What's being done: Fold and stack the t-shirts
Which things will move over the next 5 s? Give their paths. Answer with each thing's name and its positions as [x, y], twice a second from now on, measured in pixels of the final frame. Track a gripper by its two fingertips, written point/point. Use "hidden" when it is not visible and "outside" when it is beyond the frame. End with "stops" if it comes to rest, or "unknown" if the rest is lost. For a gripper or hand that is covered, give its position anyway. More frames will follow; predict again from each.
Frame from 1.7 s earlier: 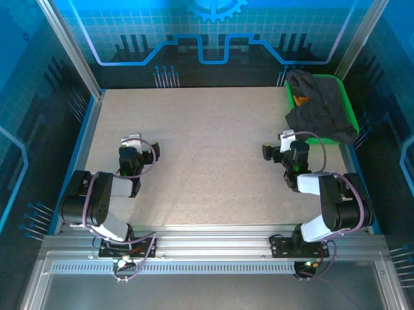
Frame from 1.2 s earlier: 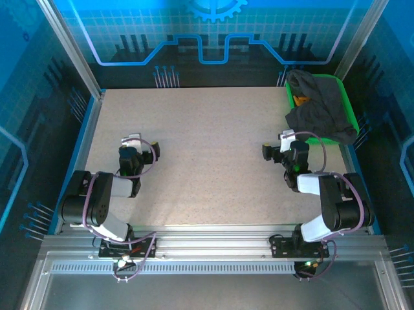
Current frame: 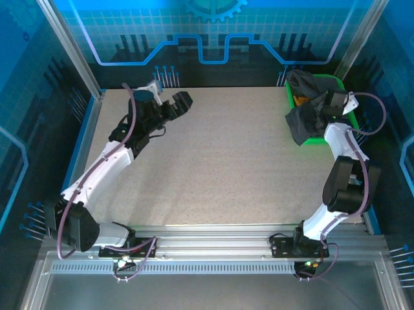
dark grey t-shirt: [318, 108] [312, 96] [306, 84] [289, 82] [229, 122] [193, 147] [193, 147] [191, 146] [186, 146] stops
robot's left gripper: [168, 104]/[187, 96] [176, 114]/[193, 108] [181, 116]/[196, 110] [176, 117]/[193, 110] [152, 124]/[171, 116] [163, 150]/[179, 145] [200, 151]/[214, 153] [199, 152]/[209, 155] [193, 142]/[194, 142] [181, 148]/[188, 147] [181, 160]/[195, 164]
robot's right gripper: [328, 99]/[338, 119] [325, 111]/[325, 111] [315, 95]/[316, 95] [306, 30]/[306, 30] [189, 97]/[203, 109] [233, 131]/[243, 136] [243, 151]/[251, 158] [241, 149]/[249, 157] [231, 152]/[238, 160] [213, 155]/[222, 163] [215, 156]/[224, 163]

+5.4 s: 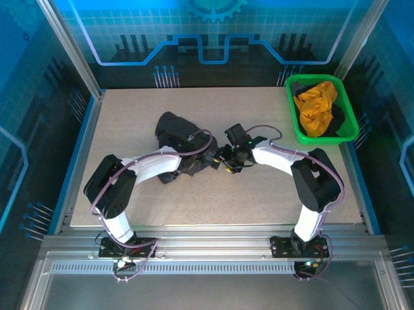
dark grey t-shirt: [183, 147] [179, 146] [176, 145] [185, 131] [194, 125] [198, 129] [201, 132] [198, 131] [199, 131] [206, 133] [213, 135]
robot's left gripper: [181, 161]/[182, 162] [160, 147]/[161, 147] [158, 145]/[158, 145] [142, 109]/[142, 109] [106, 65]/[106, 64] [77, 33]/[76, 33] [138, 99]/[141, 83] [122, 153]/[126, 147] [132, 159]/[135, 154] [135, 153]/[139, 146] [128, 151]/[135, 143]
robot's right gripper: [219, 157]/[227, 165] [207, 156]/[215, 162] [193, 164]/[200, 167] [217, 122]/[217, 122] [259, 75]/[259, 75] [303, 67]/[303, 67] [275, 92]/[283, 100] [257, 132]/[266, 138] [264, 148]/[272, 153] [273, 153]/[281, 157] [278, 153]/[278, 153]

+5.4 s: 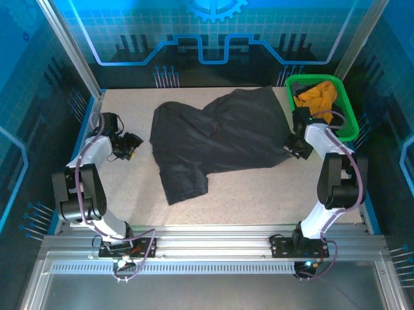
dark grey t-shirt: [219, 137] [217, 137] [217, 137] [217, 137] [216, 136] [210, 120] [197, 98] [195, 97] [200, 111] [206, 125] [207, 132]
robot's left gripper: [133, 151]/[139, 144] [148, 162]/[152, 159] [155, 162]/[160, 158] [156, 161]/[158, 160] [161, 148]/[161, 148] [142, 106]/[142, 106] [69, 42]/[69, 42] [83, 29]/[83, 28] [83, 12]/[83, 12] [99, 102]/[99, 100] [129, 160]/[134, 150]
robot's right gripper: [298, 154]/[298, 154] [295, 154]/[295, 154] [294, 156]/[294, 156] [293, 156]/[293, 156] [287, 154]/[287, 154] [288, 113]/[288, 113] [326, 64]/[326, 64] [316, 45]/[316, 45] [306, 26]/[306, 26] [311, 100]/[311, 101] [289, 153]/[296, 161]

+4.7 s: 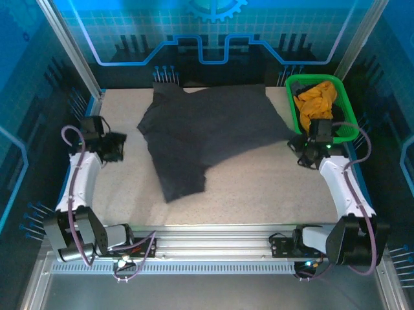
dark grey t-shirt: [208, 130] [207, 133] [206, 135] [203, 139] [202, 145] [202, 145] [202, 146] [201, 147] [200, 149] [200, 154] [204, 152]
robot's left gripper: [120, 150]/[123, 139] [148, 158]/[152, 152] [166, 166]/[169, 161] [142, 171]/[144, 165] [143, 175]/[149, 165] [145, 205]/[153, 195] [154, 214]/[159, 209] [156, 209]/[156, 208] [151, 215]/[151, 215] [148, 220]/[148, 220] [155, 188]/[155, 188]
robot's right gripper: [297, 143]/[303, 151] [281, 149]/[289, 154] [269, 136]/[275, 139] [257, 159]/[264, 161] [263, 172]/[271, 176] [270, 168]/[280, 173] [276, 175]/[285, 181] [283, 182]/[290, 189] [282, 185]/[284, 188] [290, 186]/[290, 186] [289, 185]/[289, 185]

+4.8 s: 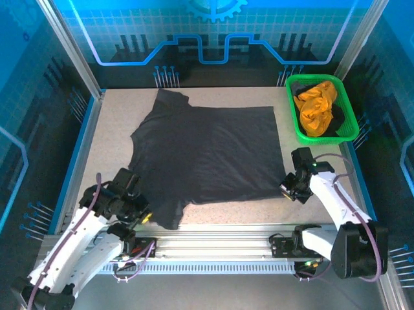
dark grey t-shirt: [203, 159] [206, 142] [205, 138] [204, 137] [204, 136] [204, 136] [204, 136] [204, 136] [203, 136] [202, 153] [201, 170]
robot's left gripper: [147, 214]/[147, 214] [155, 148]/[155, 148] [147, 132]/[147, 132] [144, 131]/[144, 131] [139, 132]/[147, 123] [140, 165]/[145, 159] [130, 174]/[137, 165] [132, 176]/[135, 171] [129, 167]/[129, 167] [123, 193]/[123, 193] [118, 207]/[120, 205]
robot's right gripper: [291, 194]/[291, 194] [286, 160]/[286, 160] [283, 151]/[283, 151] [283, 146]/[283, 146] [278, 138]/[285, 144] [276, 150]/[282, 154] [279, 165]/[288, 173] [280, 163]/[283, 166] [283, 164]/[283, 164] [288, 195]/[288, 196] [289, 206]/[291, 207]

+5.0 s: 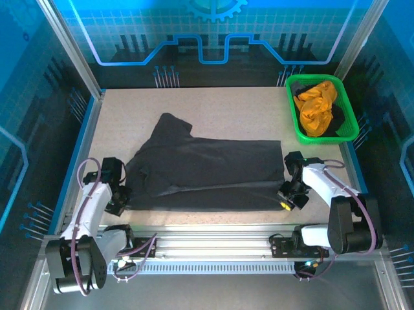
robot's left gripper: [118, 207]/[119, 205] [127, 192]/[135, 178] [153, 198]/[157, 188] [157, 192]/[157, 192] [170, 164]/[170, 163] [180, 162]/[182, 162] [166, 155]/[173, 152] [168, 167]/[169, 166] [181, 164]/[185, 162] [175, 167]/[181, 165] [181, 169]/[181, 169]
robot's right gripper: [289, 206]/[290, 207] [257, 168]/[270, 175] [230, 165]/[241, 171] [231, 164]/[241, 170] [235, 162]/[245, 168] stops

